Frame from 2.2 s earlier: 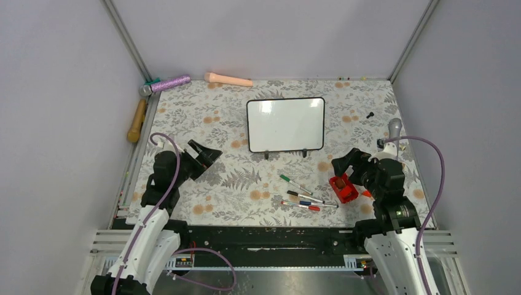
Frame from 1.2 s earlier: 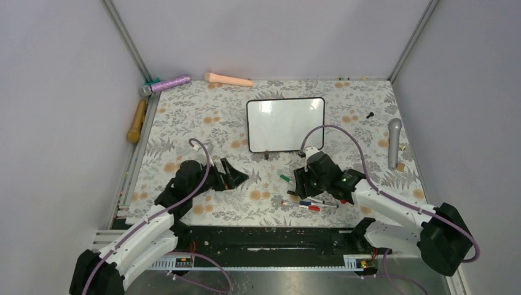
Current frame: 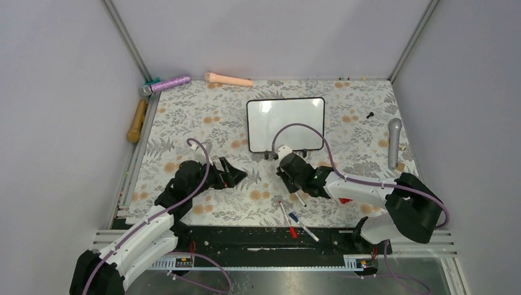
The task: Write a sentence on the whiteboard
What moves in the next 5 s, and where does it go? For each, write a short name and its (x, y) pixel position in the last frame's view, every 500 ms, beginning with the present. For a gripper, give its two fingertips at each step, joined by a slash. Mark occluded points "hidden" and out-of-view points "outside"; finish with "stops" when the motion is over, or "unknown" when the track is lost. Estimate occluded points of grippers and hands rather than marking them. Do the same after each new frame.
black marker with white barrel: (295, 192) (275, 171) (260, 157) (258, 158) (263, 164) (268, 170) stops
black marker cap: hidden hidden (253, 140) (247, 142) (252, 148) (257, 155) stops
robot's left gripper: (231, 174)/(246, 173) (246, 167)/(256, 168) (256, 163)/(262, 166) (259, 163)/(264, 165) (249, 152)/(253, 152) (255, 151)/(257, 148) stops
robot's right gripper: (287, 183)/(287, 182) (264, 155)/(265, 154) (253, 144)/(254, 143) (250, 146)/(251, 145) (259, 155)/(260, 155) (259, 157)/(260, 157) (257, 161)/(258, 161) (257, 161)/(258, 161) (258, 160)/(258, 160) (257, 160)/(258, 159) (254, 160)/(263, 156)

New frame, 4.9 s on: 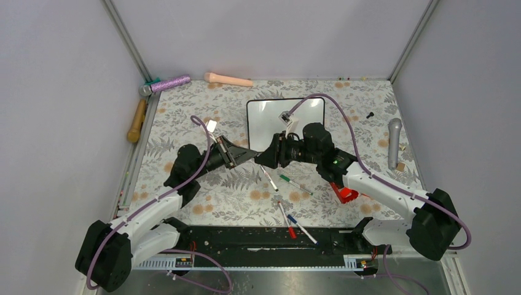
black marker with white barrel: (266, 174) (265, 156) (264, 144) (263, 143) (262, 142) (265, 146) (274, 153) hidden hidden hidden hidden
black marker cap: (256, 159) (253, 145) (250, 135) (249, 133) (248, 132) (239, 129) (224, 127) (230, 151) (239, 177) hidden hidden
robot's left gripper: (256, 152)/(257, 152) (248, 135)/(248, 134) (249, 129)/(248, 128) (246, 126)/(246, 125) (246, 126)/(246, 125) (239, 124)/(239, 123) (219, 120)/(219, 119) (226, 153)/(228, 152) (233, 173)/(240, 170) (242, 163)/(255, 166) (259, 158)/(271, 177)
robot's right gripper: (255, 160)/(260, 157) (260, 146)/(268, 146) (259, 138)/(262, 138) (258, 139)/(262, 139) (259, 139)/(260, 139) (261, 143)/(262, 143) (270, 151)/(271, 151) (279, 154)/(281, 154) (283, 167)/(285, 167) (286, 166)/(287, 165) (285, 162)/(286, 162)

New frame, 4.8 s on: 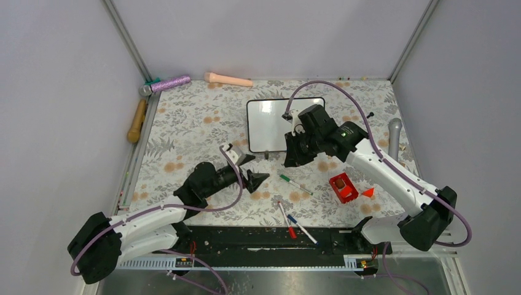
black marker with white barrel: hidden hidden hidden hidden hidden hidden hidden (315, 158) (312, 152) (307, 144) (303, 135)
robot's left gripper: (255, 157)/(268, 173) (267, 157)/(276, 178) (277, 162)/(281, 172) (280, 169)/(280, 171) (280, 169)/(280, 170) (280, 169)/(280, 170) (267, 150)/(279, 168) (232, 133)/(250, 133) (225, 125)/(242, 121) (218, 147)/(232, 138) (221, 152)/(233, 145)
robot's right gripper: (286, 164)/(287, 164) (283, 167)/(284, 167) (281, 169)/(282, 169) (277, 169)/(284, 167) (278, 170)/(283, 168) (281, 170)/(281, 170) (290, 164)/(292, 164) (304, 158)/(305, 158) (312, 148)/(314, 148) (310, 144)/(311, 144) (292, 126)/(293, 126)

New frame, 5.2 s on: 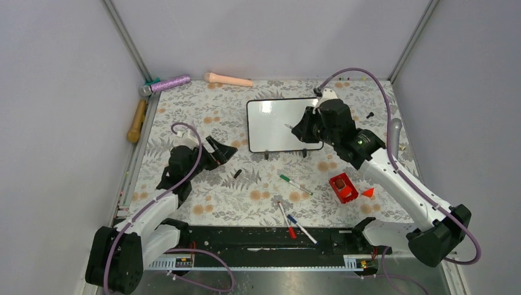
robot's left gripper: (223, 155)/(235, 148) (226, 135)/(240, 129) (233, 126)/(241, 119) (238, 127)/(245, 123) (240, 127)/(245, 123) (242, 127)/(246, 123) (246, 125)/(248, 123) (251, 124)/(252, 124) (254, 128)/(255, 128) (256, 132)/(257, 132) (254, 137)/(257, 136)
robot's right gripper: (294, 130)/(295, 130) (299, 127)/(300, 127) (284, 101)/(285, 101) (283, 102)/(284, 102) (319, 93)/(321, 94) (339, 100)/(340, 101) (324, 106)/(324, 107) (318, 114)/(319, 114) (322, 119)/(323, 120) (326, 129)/(327, 130) (332, 133)/(333, 134)

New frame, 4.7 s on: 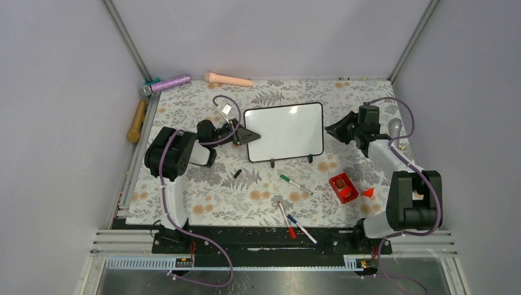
robot's left gripper: (258, 135)/(260, 135) (249, 133)/(254, 133) (232, 127)/(245, 127) (201, 129)/(217, 119) (205, 134)/(213, 123) (237, 133)/(242, 131) (244, 137)/(247, 136) (246, 133)/(249, 133) stops
robot's right gripper: (326, 129)/(327, 130) (343, 131)/(344, 132) (351, 118)/(352, 119) (330, 98)/(331, 99) (314, 99)/(316, 99) (286, 103)/(288, 103) (263, 115)/(264, 114) (258, 117)/(260, 116) stops

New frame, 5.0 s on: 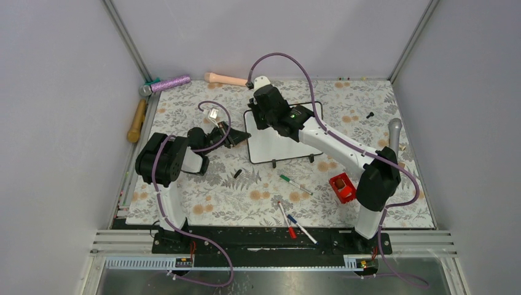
robot's right gripper: (257, 118)/(258, 118) (257, 121)/(258, 120) (256, 121)/(257, 120) (254, 118)/(256, 118) (256, 119)/(257, 119) (256, 120)/(257, 120) (258, 127)/(259, 127) (259, 129)/(260, 129) (257, 121)/(258, 120) stops

